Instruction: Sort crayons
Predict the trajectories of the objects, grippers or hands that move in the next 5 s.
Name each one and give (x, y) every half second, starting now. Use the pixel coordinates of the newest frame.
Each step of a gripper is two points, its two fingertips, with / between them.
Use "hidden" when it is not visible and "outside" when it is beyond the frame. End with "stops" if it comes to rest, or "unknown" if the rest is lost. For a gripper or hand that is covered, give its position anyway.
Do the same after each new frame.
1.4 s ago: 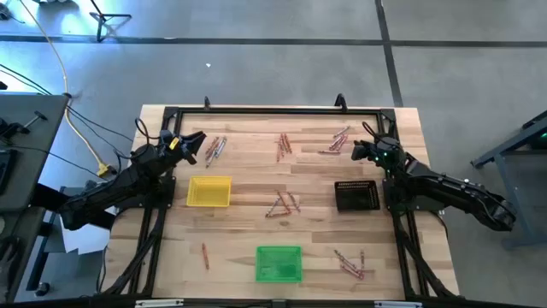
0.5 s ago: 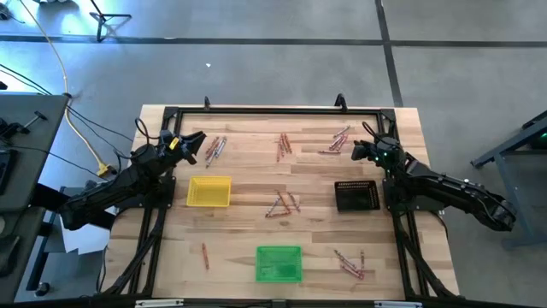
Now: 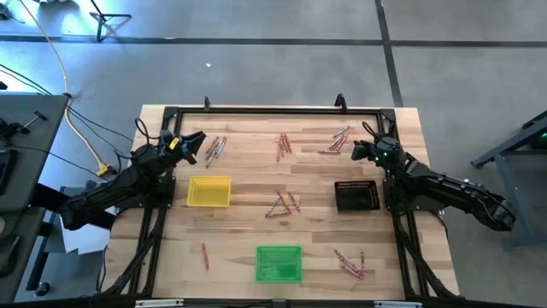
robot's left gripper: (203, 133)/(206, 135) (203, 133)/(206, 135) (203, 133)/(205, 135) (202, 132)/(205, 135) (199, 129)/(202, 131) (198, 129)/(202, 131) (204, 134)/(206, 136) (203, 133)/(205, 134) (199, 129)/(201, 130) (198, 129)/(201, 129) (193, 122)/(194, 122)
robot's right gripper: (355, 141)/(360, 141) (355, 141)/(360, 141) (355, 141)/(360, 141) (355, 141)/(360, 141) (355, 141)/(360, 141) (355, 141)/(360, 141) (355, 141)/(360, 141) (356, 140)/(361, 140) (359, 137)/(364, 138) (358, 136)/(363, 138) (351, 128)/(356, 128)

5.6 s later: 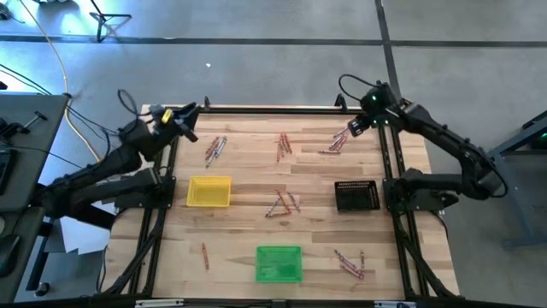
purple crayon: (342, 132) (342, 132) (342, 132) (342, 132) (342, 132) hidden hidden hidden (341, 153) (354, 183) (357, 197)
reddish pink crayon: (343, 143) (343, 143) (343, 143) (343, 143) (343, 143) (343, 144) (350, 154) (350, 154) (350, 154) hidden hidden
robot's left gripper: (199, 103)/(203, 106) (210, 94)/(216, 97) (210, 93)/(215, 96) (210, 93)/(215, 96) (210, 93)/(215, 96) (210, 93)/(215, 96) (210, 93)/(215, 97) (210, 93)/(215, 97) (210, 93)/(215, 97) (204, 84)/(210, 87) (199, 77)/(206, 81)
robot's right gripper: (356, 120)/(362, 117) (353, 130)/(356, 124) (345, 129)/(345, 123) (343, 131)/(342, 125) (342, 132)/(341, 125) (338, 136)/(337, 130) (339, 138)/(338, 132) (339, 130)/(339, 129) (338, 142)/(338, 142) (350, 180)/(350, 180) (354, 194)/(356, 192)

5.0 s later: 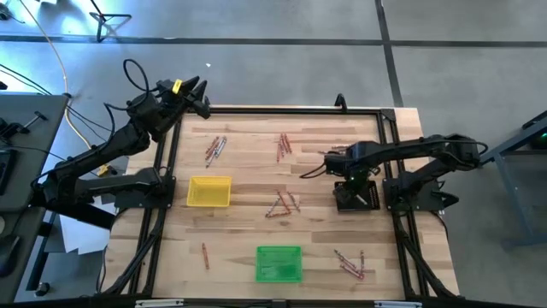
reddish pink crayon: hidden hidden hidden hidden (350, 156) (351, 157) (343, 153) (293, 136) (279, 134) (286, 163) (288, 201)
robot's left gripper: (199, 77)/(206, 81) (200, 77)/(206, 80) (201, 78)/(207, 81) (203, 79)/(208, 82) (203, 79)/(208, 82) (203, 79)/(208, 82) (203, 80)/(208, 83) (203, 80)/(208, 83) (226, 101)/(230, 105) (234, 101)/(238, 104) (220, 108)/(224, 112)
robot's right gripper: (354, 194)/(356, 192) (347, 173)/(351, 168) (345, 155)/(350, 152) (348, 156)/(351, 152) (347, 158)/(350, 154) (349, 160)/(349, 159) (341, 151)/(341, 151) (284, 133)/(284, 133) (277, 133)/(277, 133) (288, 162)/(288, 162) (283, 210)/(283, 210)

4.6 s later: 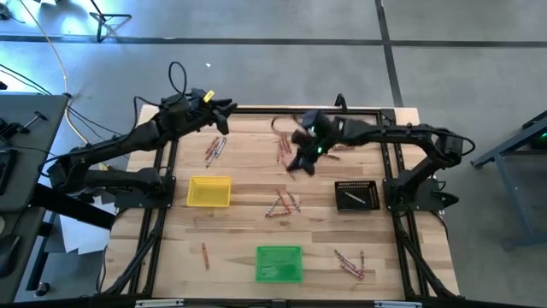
reddish pink crayon: (288, 170) (288, 208) (287, 246) (280, 265) (278, 268) (275, 272) stops
robot's left gripper: (231, 101)/(235, 104) (220, 111)/(224, 115) (225, 125)/(228, 128) (226, 128)/(229, 132) (230, 143)/(231, 147) (231, 148)/(232, 154) (225, 121)/(228, 126) (219, 108)/(223, 112) (214, 103)/(219, 107) stops
robot's right gripper: (287, 172)/(287, 172) (285, 218)/(285, 218) (287, 248)/(287, 248) (289, 261)/(290, 259) (276, 237)/(278, 234) (284, 199)/(288, 197) (312, 184)/(315, 180) (325, 160)/(327, 156) stops

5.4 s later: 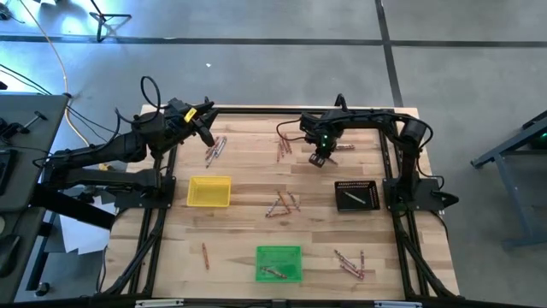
reddish pink crayon: (328, 158) (320, 167) hidden (270, 243) (269, 250) (267, 255) stops
robot's left gripper: (214, 103)/(219, 107) (214, 103)/(219, 107) (214, 103)/(219, 107) (219, 117)/(223, 122) (226, 132)/(229, 137) (227, 135)/(230, 140) (224, 128)/(228, 133) (221, 118)/(225, 123) (219, 115)/(224, 118) (215, 110)/(220, 114) (215, 110)/(220, 114)
robot's right gripper: (324, 158)/(324, 158) (315, 167)/(315, 167) (307, 210)/(307, 210) (267, 243)/(267, 243) (270, 256)/(270, 256) (269, 258)/(270, 254) (294, 206)/(296, 201) (337, 153)/(340, 149) (344, 153)/(346, 149) (343, 152)/(344, 148) (341, 148)/(341, 145)

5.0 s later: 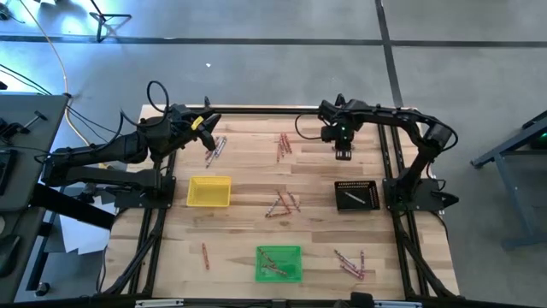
reddish pink crayon: (343, 146) (343, 146) (343, 146) (343, 146) (343, 146) (344, 151) (336, 145) (327, 138) (314, 132) (298, 126) (283, 121)
reddish pink crayon: (344, 149) (344, 149) (344, 149) (344, 149) (344, 149) (344, 152) (336, 146) (327, 139) (314, 134) (298, 128) (283, 122)
robot's left gripper: (215, 110)/(220, 114) (213, 108)/(218, 112) (213, 108)/(218, 112) (213, 108)/(218, 112) (213, 108)/(218, 112) (213, 108)/(218, 112) (213, 108)/(218, 112) (215, 109)/(220, 114) (234, 122)/(239, 126) (259, 124)/(263, 130) (266, 125)/(270, 133)
robot's right gripper: (341, 148)/(341, 145) (339, 148)/(339, 145) (334, 148)/(335, 145) (336, 142)/(337, 139) (340, 149)/(341, 146) (341, 153)/(342, 150) (340, 153)/(340, 153) (332, 148)/(332, 148) (303, 120)/(303, 120) (289, 120)/(289, 120) (285, 118)/(285, 118)

